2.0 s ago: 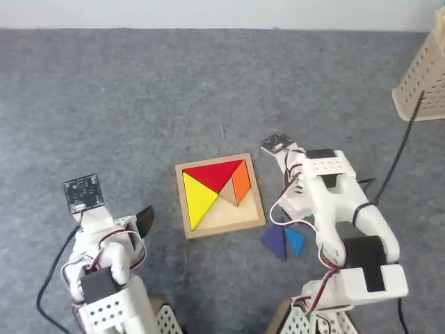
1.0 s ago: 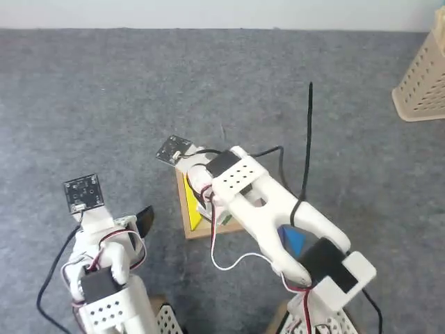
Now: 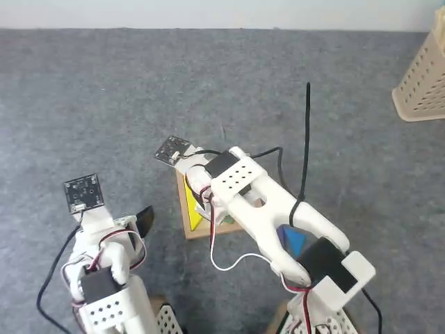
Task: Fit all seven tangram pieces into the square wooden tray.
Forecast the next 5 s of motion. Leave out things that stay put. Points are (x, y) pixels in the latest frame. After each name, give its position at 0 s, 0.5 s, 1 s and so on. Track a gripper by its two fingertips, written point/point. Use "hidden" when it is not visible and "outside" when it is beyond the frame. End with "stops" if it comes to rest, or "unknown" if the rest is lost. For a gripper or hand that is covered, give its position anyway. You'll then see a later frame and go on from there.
small blue triangle: (296, 240) (296, 240) (296, 240) (296, 240) (296, 240) (296, 240) (296, 241) (297, 242) (301, 243) stops
right gripper: (217, 217)/(236, 198) (223, 208)/(242, 191) (233, 200)/(246, 189) (243, 207)/(251, 200) (266, 215)/(274, 209) (290, 234)/(301, 226) (289, 239)/(304, 229) (287, 240)/(304, 230) (292, 240)/(308, 231) (295, 239)/(311, 231) (293, 232)/(310, 224)

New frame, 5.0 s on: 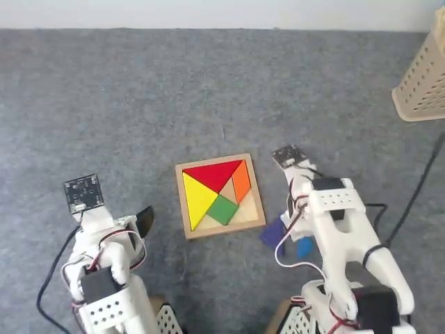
small blue triangle: (304, 244) (305, 244) (304, 244) (304, 244) (302, 243) hidden hidden hidden (292, 221) stops
right gripper: (293, 232)/(310, 224) (294, 222)/(311, 214) (292, 231)/(310, 223) (291, 236)/(309, 229) (287, 226)/(306, 219) (294, 240)/(312, 229) (297, 243)/(313, 230) (291, 228)/(307, 218) (285, 218)/(303, 213) stops

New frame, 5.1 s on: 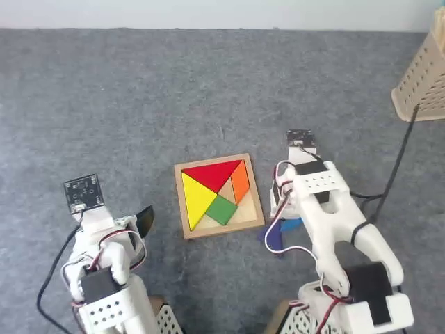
small blue triangle: (291, 221) (291, 222) hidden hidden hidden hidden (205, 220) stops
right gripper: (282, 216)/(300, 215) (283, 219)/(300, 217) (255, 221)/(269, 214) (221, 224)/(230, 210) (210, 226)/(215, 211) (204, 228)/(207, 212) (214, 217)/(222, 201) (215, 224)/(225, 211) (211, 235)/(218, 225) (211, 233)/(217, 225) (217, 228)/(222, 222)

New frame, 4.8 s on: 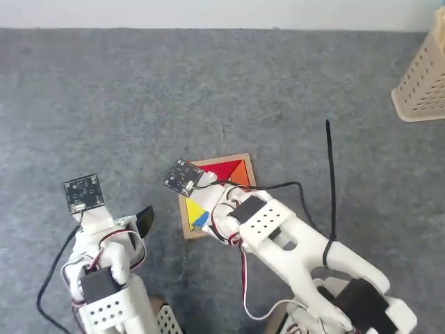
purple triangle: (272, 237) hidden (272, 237) hidden hidden (315, 209) hidden hidden hidden (239, 212) (239, 212)
right gripper: (213, 230)/(218, 223) (222, 225)/(227, 219) (266, 236)/(275, 230) (252, 243)/(273, 233) (275, 232)/(295, 218) (307, 217)/(323, 200) (272, 224)/(273, 202) (254, 223)/(246, 202) (251, 220)/(238, 201) (249, 218)/(234, 200) (246, 212)/(234, 192)

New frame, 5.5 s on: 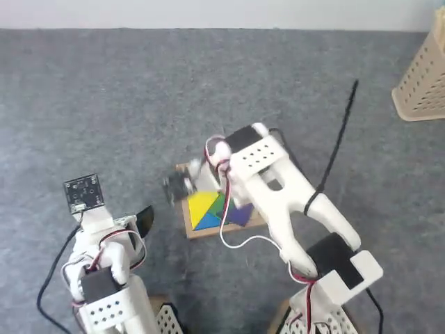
right gripper: (243, 206)/(234, 183) (234, 198)/(244, 184) (242, 214)/(251, 205) (245, 212)/(252, 206) (250, 205)/(257, 199) (240, 226)/(247, 220) (245, 224)/(252, 218) (248, 220)/(255, 214) (251, 215)/(258, 209) (277, 213)/(285, 209) (299, 214)/(307, 212)

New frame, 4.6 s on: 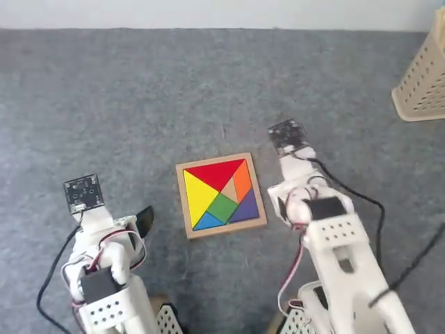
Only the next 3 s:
right gripper: (283, 212)/(291, 209) (303, 215)/(311, 212) (323, 218)/(331, 216) (337, 224)/(346, 222) (334, 235)/(342, 233) stops

